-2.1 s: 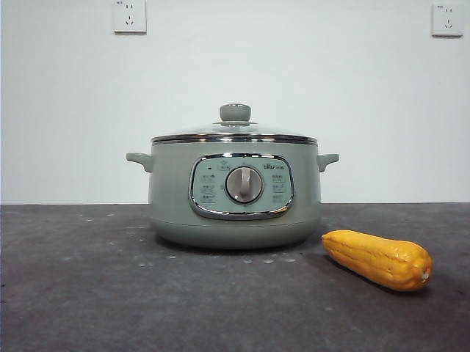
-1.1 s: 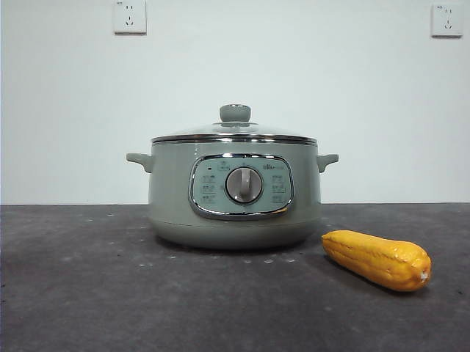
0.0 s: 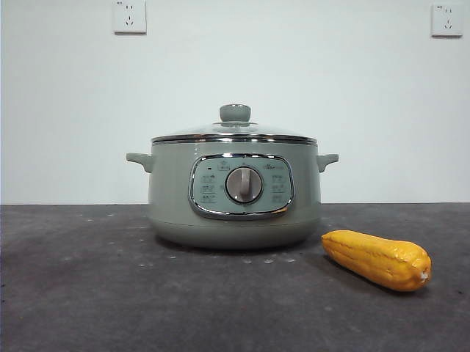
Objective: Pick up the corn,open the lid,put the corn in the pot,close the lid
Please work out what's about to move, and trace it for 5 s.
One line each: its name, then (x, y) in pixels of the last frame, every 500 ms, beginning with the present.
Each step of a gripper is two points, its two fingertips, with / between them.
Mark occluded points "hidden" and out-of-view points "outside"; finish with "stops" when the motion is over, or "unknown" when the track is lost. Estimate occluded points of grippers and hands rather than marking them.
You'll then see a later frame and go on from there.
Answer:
yellow corn cob: (378, 260) (378, 260) (378, 260) (378, 251) (394, 161) (416, 53) hidden hidden hidden hidden hidden
glass pot lid with knob: (234, 129) (234, 129) (234, 129) (234, 129) (234, 129) (234, 129) (234, 129) (234, 129) (234, 129) (234, 128) (218, 65)
left gripper: outside outside outside outside outside outside (199, 87)/(242, 72) (214, 120)/(258, 114) (217, 122)/(257, 120) (221, 119)/(252, 118) (200, 47)/(236, 43)
right gripper: outside (394, 24)/(459, 79) (353, 226)/(426, 236) (362, 250)/(406, 246) (385, 159)/(419, 154) (410, 47)/(444, 44) outside outside outside outside outside

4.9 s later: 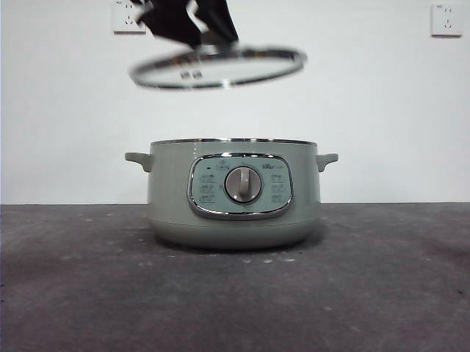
yellow corn cob: hidden (331, 10) (256, 82) (224, 149) hidden hidden hidden hidden hidden hidden hidden
glass pot lid with knob: (218, 65) hidden hidden hidden hidden hidden (59, 1) (115, 19) (199, 69) (227, 118) (236, 127)
left gripper: (200, 47)/(236, 43) outside outside outside outside outside outside outside (186, 47)/(222, 45) (215, 102)/(247, 101) (224, 118)/(255, 116)
right gripper: outside (319, 1)/(355, 9) (247, 77)/(271, 80) (220, 156)/(241, 156) (223, 177)/(253, 180) (217, 167)/(267, 175) outside outside outside outside outside

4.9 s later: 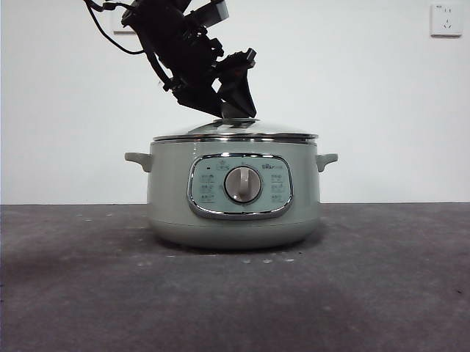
left gripper: (224, 118)/(255, 116) (222, 120)/(254, 119) (222, 120)/(253, 120) (219, 121)/(258, 117) (192, 55)/(232, 40) outside outside outside outside outside outside

